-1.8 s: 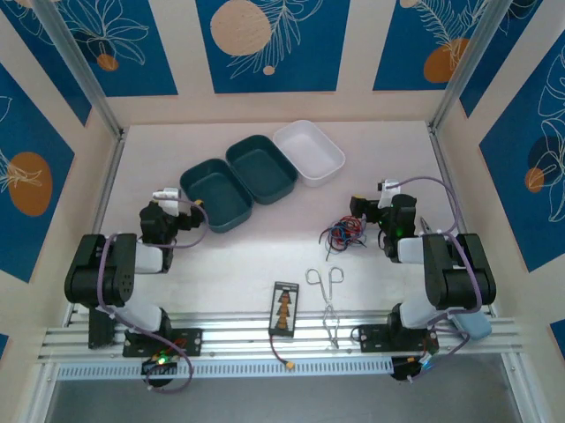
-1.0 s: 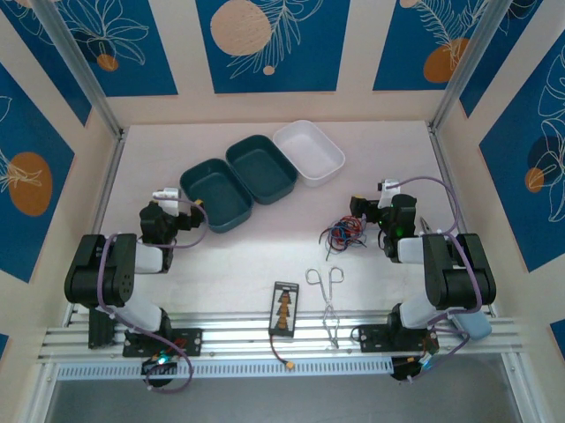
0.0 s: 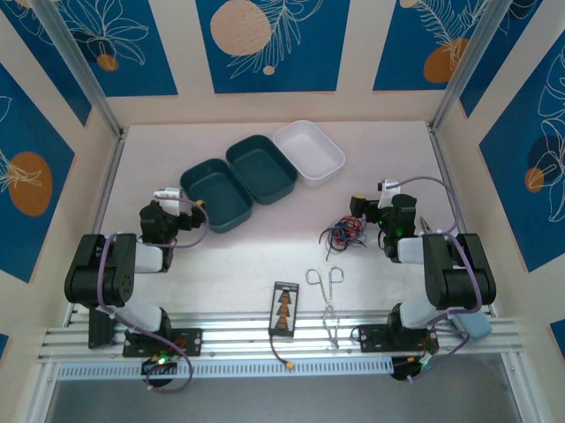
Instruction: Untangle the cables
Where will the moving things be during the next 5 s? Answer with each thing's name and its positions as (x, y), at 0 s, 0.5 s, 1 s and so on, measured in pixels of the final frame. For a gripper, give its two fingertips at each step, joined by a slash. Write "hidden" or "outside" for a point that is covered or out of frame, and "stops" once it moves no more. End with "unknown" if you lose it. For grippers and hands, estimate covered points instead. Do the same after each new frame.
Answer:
blue cable: (343, 235) (343, 235) (342, 235) (341, 235) (340, 235) (317, 237) (307, 239) stops
blue cable: (347, 235) (347, 235) (346, 236) (345, 236) (344, 236) (321, 238) (311, 240) stops
red cable: (351, 228) (351, 228) (351, 229) (349, 229) (348, 230) (327, 230) (318, 232) stops
black cable: (342, 239) (342, 239) (341, 239) (340, 239) (339, 239) (318, 240) (307, 242) stops
robot's left gripper: (170, 199)/(199, 202) (162, 195)/(192, 197) (146, 200)/(178, 195) (189, 210)/(215, 209) (197, 212)/(224, 210) (201, 215)/(227, 213) (217, 217)/(237, 217) (238, 222)/(258, 225) (221, 219)/(247, 221) (206, 223)/(233, 223) (206, 224)/(234, 224)
robot's right gripper: (358, 197)/(386, 196) (366, 191)/(395, 193) (381, 195)/(409, 207) (357, 227)/(380, 240) (338, 224)/(357, 234) (323, 230)/(330, 234) (306, 228)/(315, 233) (310, 228)/(321, 230) (296, 220)/(304, 217) (294, 223)/(302, 219) (295, 225)/(302, 221)

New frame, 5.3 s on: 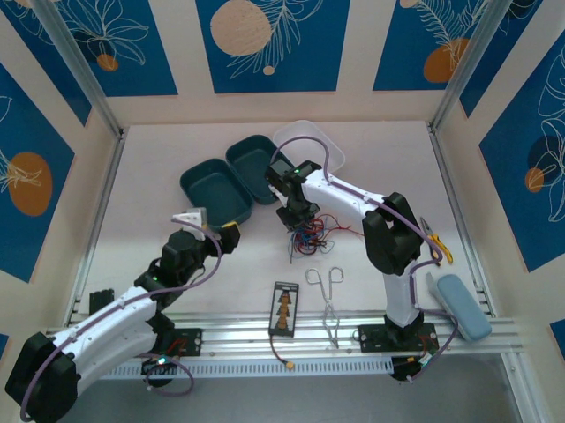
blue cable: (306, 239) (303, 236) (300, 233) (296, 232) (291, 232) (294, 219) (304, 189) (316, 157) (329, 128) (337, 103) (340, 110)
blue cable: (311, 241) (307, 240) (303, 240) (298, 240) (293, 242) stops
red cable: (317, 233) (307, 233) (298, 233) (290, 233) (289, 234) stops
black cable: (306, 242) (300, 242) (294, 242) (288, 243) (283, 244) stops
robot's left gripper: (206, 224)/(234, 224) (205, 226)/(234, 225) (216, 220)/(244, 223) (251, 212)/(275, 219) (273, 219)/(290, 225) (276, 222)/(286, 226) (278, 226)/(284, 228) (278, 226)/(281, 227) (277, 226)/(279, 227) (277, 227)/(278, 227) (269, 220)/(287, 225)
robot's right gripper: (295, 226)/(302, 222) (299, 220)/(299, 220) (291, 191)/(291, 191) (288, 186)/(288, 186) (292, 183)/(292, 183) (306, 154)/(306, 154) (323, 128)/(323, 128) (342, 94)/(342, 94) (359, 70)/(360, 70) (366, 54)/(366, 54) (363, 53)/(363, 53)

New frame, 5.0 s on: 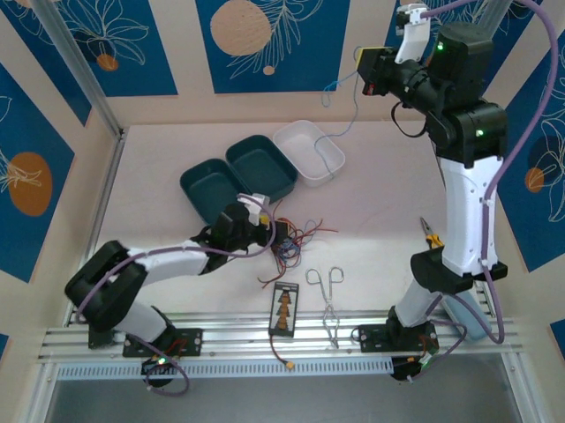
blue cable: (340, 110) (326, 100) (320, 115) (316, 129) (311, 143) (307, 154) (305, 160) stops
robot's left gripper: (268, 220)/(287, 225) (237, 207)/(264, 215) (201, 225)/(230, 230) (191, 237)/(220, 241) (191, 239)/(220, 242) (192, 241)/(221, 243) (192, 242)/(221, 244) (193, 242)/(222, 244) (196, 245)/(225, 246) (205, 239)/(235, 240) (230, 234)/(258, 235)
robot's right gripper: (363, 53)/(363, 53) (344, 55)/(344, 55) (333, 61)/(333, 61) (329, 82)/(329, 82) (321, 122)/(322, 122) (308, 139)/(308, 139) (297, 155)/(297, 155) (306, 152)/(308, 151) (317, 155)/(325, 156) (307, 182)/(319, 182) (317, 224)/(328, 225)

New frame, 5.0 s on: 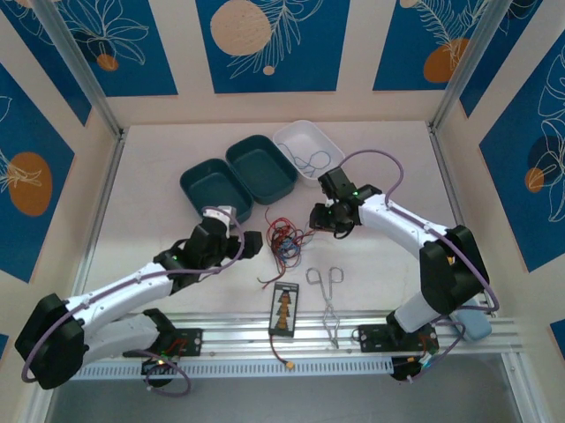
blue cable: (292, 241) (293, 241) (293, 240) (294, 231) (295, 215) (294, 200) (292, 183) (290, 166) (288, 141) (290, 125) (296, 125)
robot's left gripper: (229, 234)/(258, 235) (233, 232)/(260, 232) (233, 234)/(260, 234) (241, 231)/(266, 235) (248, 226)/(273, 234) (253, 225)/(277, 233) (252, 224)/(276, 232) (250, 224)/(274, 231) (247, 223)/(272, 230) (246, 223)/(272, 230) (241, 222)/(267, 229)
robot's right gripper: (317, 224)/(328, 225) (310, 228)/(317, 229) (315, 218)/(316, 218) (311, 199)/(311, 199) (308, 171)/(308, 171) (309, 148)/(309, 148) (305, 127)/(305, 127) (301, 108)/(301, 108) (306, 76)/(306, 76) (306, 70)/(306, 70) (305, 69)/(305, 69)

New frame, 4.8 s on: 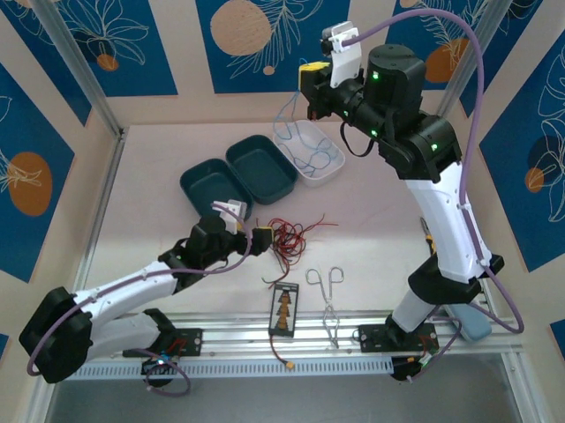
blue cable: (296, 124) (295, 125) (302, 124) (313, 131) (314, 151) (312, 159) stops
red cable: (289, 240) (289, 240) (289, 240) (289, 240) (289, 240) (289, 240) (289, 240) (289, 240) (289, 240) (290, 240) (301, 236)
robot's left gripper: (244, 223)/(270, 230) (241, 213)/(268, 222) (241, 202)/(269, 213) (233, 205)/(262, 215) (231, 208)/(261, 217) (233, 210)/(262, 219) (234, 211)/(263, 220) (233, 213)/(262, 221) (242, 219)/(266, 224) (262, 244)/(282, 248) (296, 229)/(301, 230)
robot's right gripper: (304, 70)/(304, 70) (308, 70)/(308, 70) (321, 67)/(321, 67) (329, 92)/(329, 92) (326, 115)/(326, 115) (324, 142)/(324, 142) (315, 158)/(317, 157) (315, 153)/(326, 152) (322, 153)/(345, 154) (337, 192)/(368, 199) (340, 199)/(370, 209)

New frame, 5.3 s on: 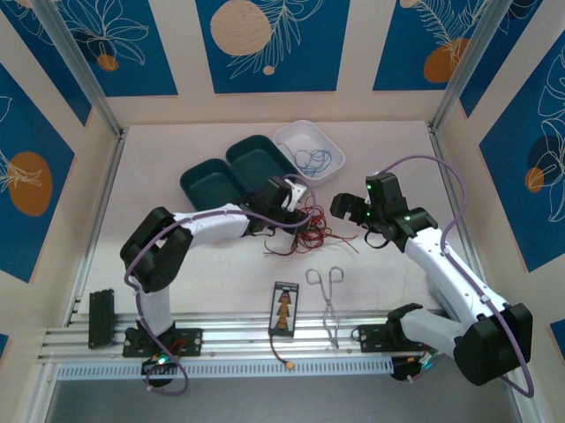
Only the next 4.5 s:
red cable: (310, 232) (310, 233) (310, 234) (310, 235) (310, 234) (309, 233) (308, 233) (308, 233) (298, 223) (301, 223)
black cable: (301, 234) (301, 235) (301, 236) (301, 237) (301, 236) (300, 236) (300, 235) (300, 235) (289, 226) (291, 226)
robot's left gripper: (301, 220)/(308, 223) (295, 222)/(306, 226) (307, 203)/(317, 210) (308, 213)/(314, 217) (307, 211)/(313, 216) (304, 214)/(308, 218) (297, 217)/(305, 224) (299, 223)/(299, 223) (286, 207)/(286, 207) (292, 210)/(292, 210)
robot's right gripper: (338, 206)/(368, 216) (338, 215)/(354, 223) (330, 223)/(341, 230) (326, 224)/(338, 231) (321, 224)/(334, 231) (322, 226)/(331, 231) (321, 225)/(330, 230) (322, 225)/(330, 230) (337, 222)/(342, 224) (341, 213)/(351, 219)

